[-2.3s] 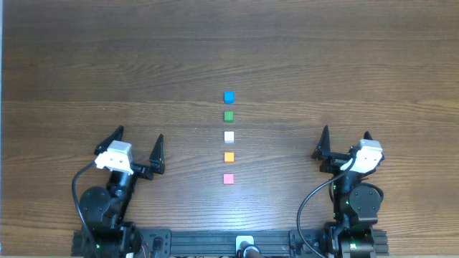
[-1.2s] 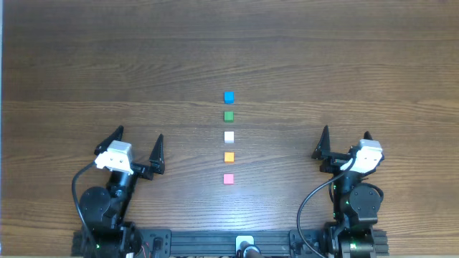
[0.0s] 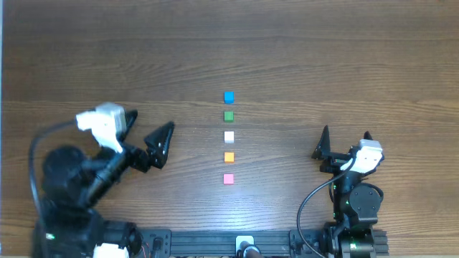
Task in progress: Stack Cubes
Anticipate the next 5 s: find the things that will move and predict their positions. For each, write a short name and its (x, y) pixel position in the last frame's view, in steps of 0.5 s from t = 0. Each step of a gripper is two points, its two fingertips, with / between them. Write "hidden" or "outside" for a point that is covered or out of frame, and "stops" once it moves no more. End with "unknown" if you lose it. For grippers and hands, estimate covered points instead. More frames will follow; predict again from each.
robot's left gripper: (139, 113)/(173, 123) (180, 142)/(215, 137) (214, 162)/(250, 155) (208, 183)/(241, 176) (213, 186)/(245, 181) (210, 182)/(242, 179) (212, 181)/(244, 180) (218, 178)/(244, 179) (221, 179)/(239, 179) (225, 179)/(236, 179) (227, 179)/(234, 179)

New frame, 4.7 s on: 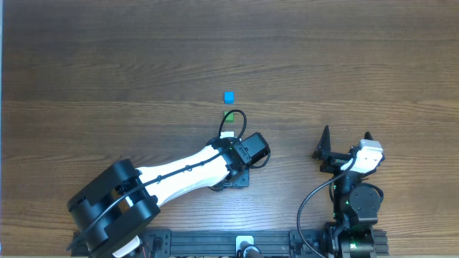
robot's left gripper: (226, 179)/(235, 179) (227, 179)/(234, 179) (228, 177)/(236, 177) (232, 136)/(240, 135) (226, 132)/(234, 131) (226, 134)/(234, 132) (228, 133)/(236, 133) (227, 136)/(234, 136) stops

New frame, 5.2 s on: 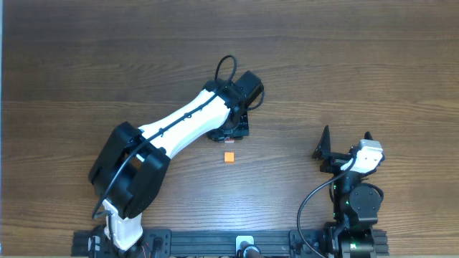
robot's left gripper: (226, 136)/(234, 136) (226, 136)/(233, 136) (225, 136)/(233, 135) (225, 136)/(233, 135) (223, 136)/(235, 135) (216, 138)/(241, 136) (221, 152)/(245, 150) (218, 164)/(241, 161) (224, 162)/(238, 161) (227, 162)/(235, 161) (226, 162)/(234, 161)

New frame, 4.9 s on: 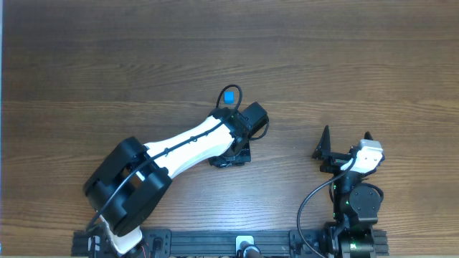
robot's left gripper: (227, 162)/(235, 161) (227, 156)/(235, 156) (224, 134)/(232, 133) (225, 135)/(232, 133) stops

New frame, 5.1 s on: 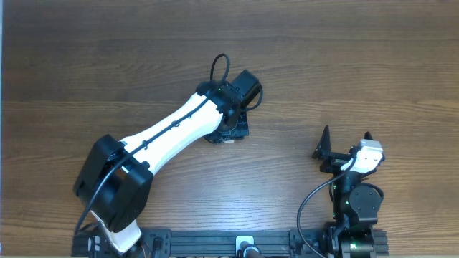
robot's left gripper: (226, 136)/(235, 135) (216, 137)/(245, 133) (202, 115)/(238, 107) (92, 99)/(130, 92) (102, 133)/(142, 136) (121, 133)/(159, 143) (133, 134)/(167, 144) stops
robot's right gripper: (327, 127)/(365, 132) (327, 127)/(365, 132) (327, 127)/(365, 132) (327, 127)/(365, 132) (327, 127)/(365, 132) (327, 127)/(365, 132) (327, 127)/(365, 132) (327, 127)/(365, 132) (329, 124)/(368, 130) (345, 101)/(394, 103) (265, 62)/(309, 52)

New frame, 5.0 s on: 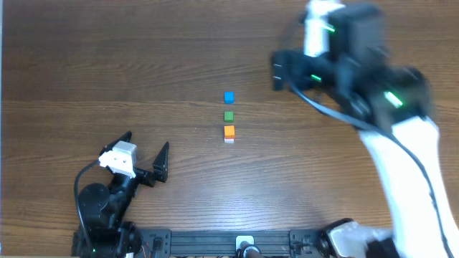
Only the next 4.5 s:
robot's right gripper: (265, 62)/(309, 52) (221, 94)/(254, 89) (212, 114)/(244, 109) (213, 116)/(244, 113) (217, 119)/(248, 116) (221, 119)/(242, 117) (225, 119)/(237, 118) (226, 119)/(235, 118) stops

